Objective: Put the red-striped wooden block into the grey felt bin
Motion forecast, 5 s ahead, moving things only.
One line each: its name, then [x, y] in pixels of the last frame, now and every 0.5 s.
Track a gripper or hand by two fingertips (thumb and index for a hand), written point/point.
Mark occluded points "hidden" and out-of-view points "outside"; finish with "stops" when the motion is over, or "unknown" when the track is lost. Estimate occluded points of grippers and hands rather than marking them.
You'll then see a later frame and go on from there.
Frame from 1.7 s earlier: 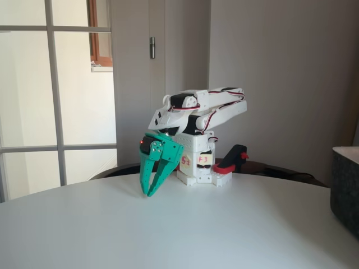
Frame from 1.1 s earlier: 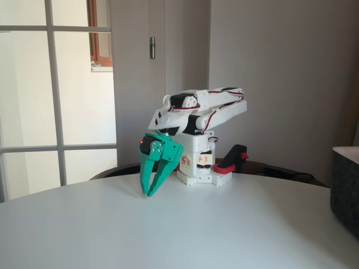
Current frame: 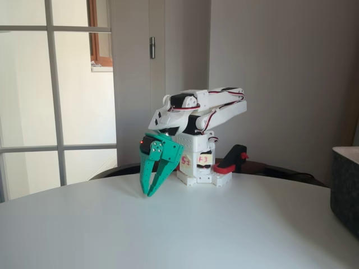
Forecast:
red-striped wooden block: hidden hidden hidden [84, 217] [81, 214] stops
green gripper: [145, 193]/[149, 196] [145, 193]/[149, 196] [145, 193]/[149, 196] [145, 193]/[149, 196] [145, 193]/[149, 196] [145, 193]/[149, 196] [145, 193]/[149, 196] [141, 192]/[144, 195] [138, 180]/[146, 184] [138, 162]/[155, 168] [118, 166]/[148, 170]
human hand: outside outside outside [103, 225]/[90, 233] [102, 210]/[68, 231] outside outside outside outside outside outside

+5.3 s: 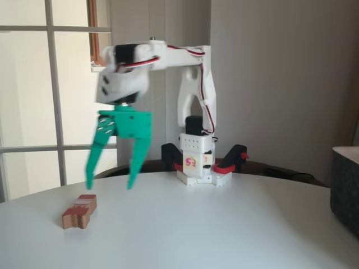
red-striped wooden block: [80, 211] [80, 211] [80, 211] [80, 211] [78, 212] [90, 204] [172, 154] [254, 104] hidden hidden hidden
green gripper: [89, 189]/[129, 188] [47, 202]/[90, 201] [50, 208]/[93, 206] [58, 219]/[95, 217] [63, 222]/[90, 222] [78, 213]/[105, 212] [168, 153]/[195, 160] [258, 93]/[284, 108] outside outside outside

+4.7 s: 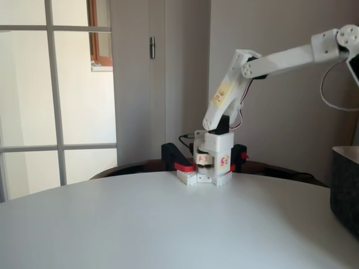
green gripper: outside outside [153, 82]/[163, 87] [146, 103]/[154, 108] [134, 137]/[139, 142] [125, 168]/[128, 172] [126, 181]/[130, 185] [138, 189]/[142, 192] stops

